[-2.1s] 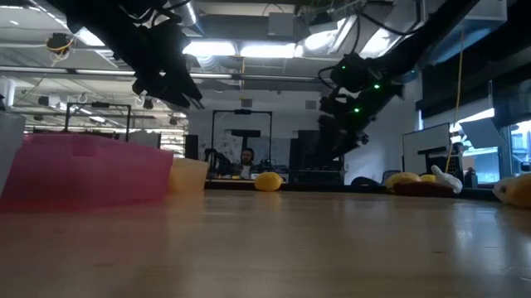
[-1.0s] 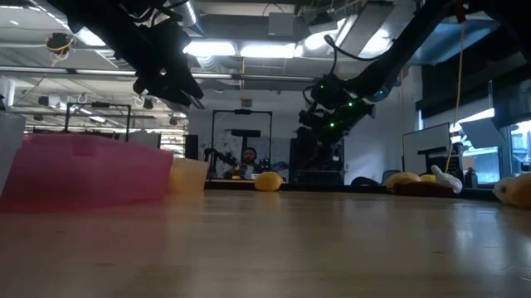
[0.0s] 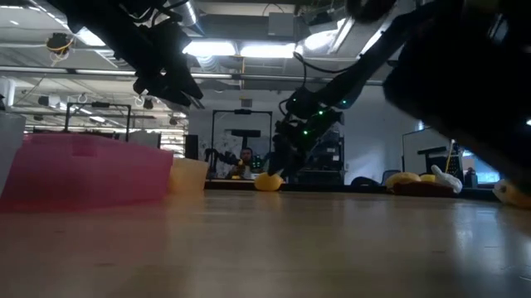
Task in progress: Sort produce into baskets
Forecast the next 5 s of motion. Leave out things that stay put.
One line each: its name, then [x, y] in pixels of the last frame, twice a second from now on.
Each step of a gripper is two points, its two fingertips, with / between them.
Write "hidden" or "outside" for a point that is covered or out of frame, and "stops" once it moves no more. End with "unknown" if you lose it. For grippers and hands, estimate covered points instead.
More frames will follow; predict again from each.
yellow lemon: [268, 181] [263, 181] [259, 181] [258, 181] [257, 181] [257, 181] [257, 181] [257, 181] [257, 181] [258, 181] [262, 181]
robot's right gripper: [270, 173]/[281, 176] [272, 180]/[280, 182] [276, 181]/[276, 181] [274, 167]/[276, 168] [265, 164]/[273, 164] [253, 155]/[261, 157] [258, 171]/[266, 171] [259, 171]/[264, 171] [254, 168]/[259, 167] [256, 175]/[262, 175] [262, 177]/[268, 177]

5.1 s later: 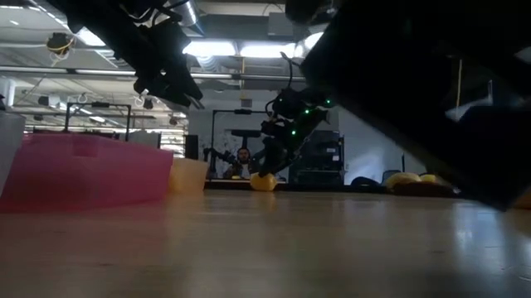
yellow lemon: [263, 181] [274, 182] [278, 182] [276, 181] [275, 171] [265, 134] [258, 128] [273, 142] [286, 104] [270, 70] [258, 75]
robot's left gripper: [190, 104]/[201, 98] [191, 104]/[201, 98] [190, 104]/[201, 98] [191, 104]/[201, 98] [191, 104]/[201, 98] [199, 89]/[206, 83] [201, 86]/[207, 80] [201, 86]/[207, 80] [204, 80]/[211, 72] [220, 63]/[226, 42] [242, 65]/[248, 41]
robot's right gripper: [264, 176]/[270, 177] [275, 179]/[280, 180] [278, 186]/[286, 186] [277, 186]/[282, 185] [277, 172]/[281, 173] [267, 136]/[270, 139] [263, 131]/[264, 135] [278, 145]/[280, 150] [285, 108]/[288, 112] [267, 75]/[269, 76] [255, 84]/[259, 84]

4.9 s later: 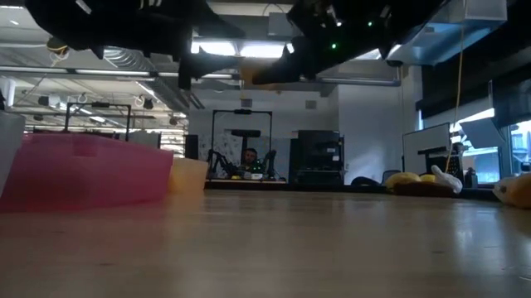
yellow lemon: [258, 74] [260, 78] [266, 70] [259, 62] [256, 60] [255, 60] [255, 60] [256, 60] [254, 58] [253, 55] [231, 69]
robot's left gripper: [239, 61]/[245, 36] [240, 74]/[248, 52] [232, 62]/[240, 40] [236, 64]/[245, 42] [245, 64]/[252, 43] [244, 63]/[251, 47] [244, 58]/[251, 49] [245, 57]/[251, 48] [246, 58]/[251, 47] stops
robot's right gripper: [256, 81]/[259, 81] [258, 86]/[262, 86] [267, 79]/[273, 77] [258, 73]/[262, 73] [253, 61]/[256, 63] [254, 65]/[256, 67] [254, 66]/[257, 69] [254, 67]/[257, 69] [253, 63]/[255, 65] [249, 59]/[251, 63] [252, 61]/[256, 66]

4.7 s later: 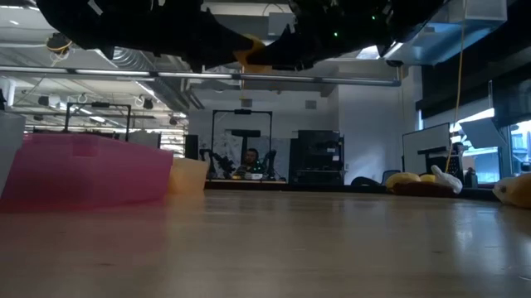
yellow lemon: [252, 54] [217, 80] [182, 105] [161, 121] hidden hidden hidden hidden hidden hidden hidden
robot's left gripper: [249, 55]/[252, 47] [229, 56]/[233, 47] [169, 88]/[179, 85] [156, 133]/[168, 133] [153, 145]/[164, 146] [148, 147]/[164, 149] [147, 133]/[163, 133] [174, 107]/[185, 103] [194, 95]/[203, 87] [198, 105]/[207, 97] [200, 102]/[209, 95]
robot's right gripper: [249, 59]/[251, 62] [272, 66]/[278, 70] [293, 97]/[300, 98] [297, 107]/[306, 107] [300, 110]/[308, 110] [301, 110]/[309, 110] [300, 109]/[308, 110] [305, 103]/[312, 104] [343, 111]/[348, 109] [401, 138]/[409, 129] [389, 146]/[405, 143]

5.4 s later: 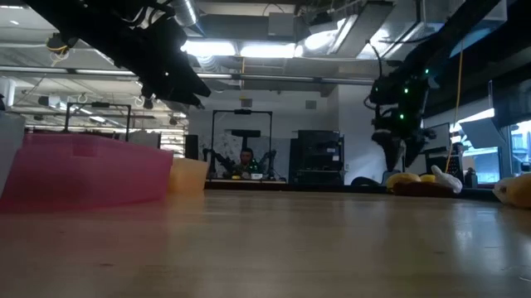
yellowish potato: [403, 182] [399, 183] [381, 172] [339, 139] [295, 95] [286, 85] [278, 78] [273, 82] [274, 82] [264, 70] [219, 75]
robot's left gripper: [200, 102]/[209, 95] [200, 102]/[210, 93] [200, 102]/[210, 93] [204, 97]/[215, 83] [223, 83]/[231, 63] [257, 90]/[269, 69] [272, 75]/[283, 54] [275, 82]/[285, 65] [276, 80]/[285, 66] [265, 67]/[273, 52] [225, 71]/[232, 58]
robot's right gripper: [390, 169]/[406, 166] [393, 185]/[408, 181] [388, 180]/[394, 178] [338, 139]/[341, 138] [294, 95]/[296, 94] [287, 89]/[289, 87] [281, 86]/[284, 85] [273, 82]/[275, 83] [273, 83]/[276, 83] [309, 84]/[314, 82] [333, 117]/[336, 116]

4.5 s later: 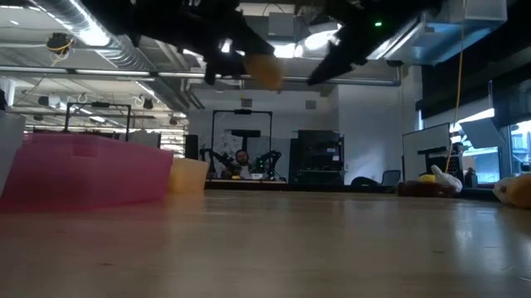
yellowish potato: [264, 70] [219, 75] [171, 95] [159, 128] [160, 149] hidden hidden hidden hidden hidden hidden
robot's left gripper: [265, 67]/[273, 52] [225, 71]/[232, 58] [170, 91]/[182, 89] [158, 126]/[173, 128] [158, 149]/[173, 153] [160, 150]/[174, 156] [163, 150]/[175, 156] [162, 149]/[179, 156] [177, 126]/[194, 130] [185, 116]/[202, 116] [185, 116]/[202, 116]
robot's right gripper: [309, 84]/[314, 82] [333, 117]/[336, 116] [324, 149]/[333, 145] [326, 179]/[336, 174] [326, 189]/[335, 183] [325, 189]/[334, 185] [323, 188]/[332, 184] [323, 188]/[331, 184] [324, 184]/[333, 177] [367, 151]/[374, 144] [404, 161]/[407, 152]

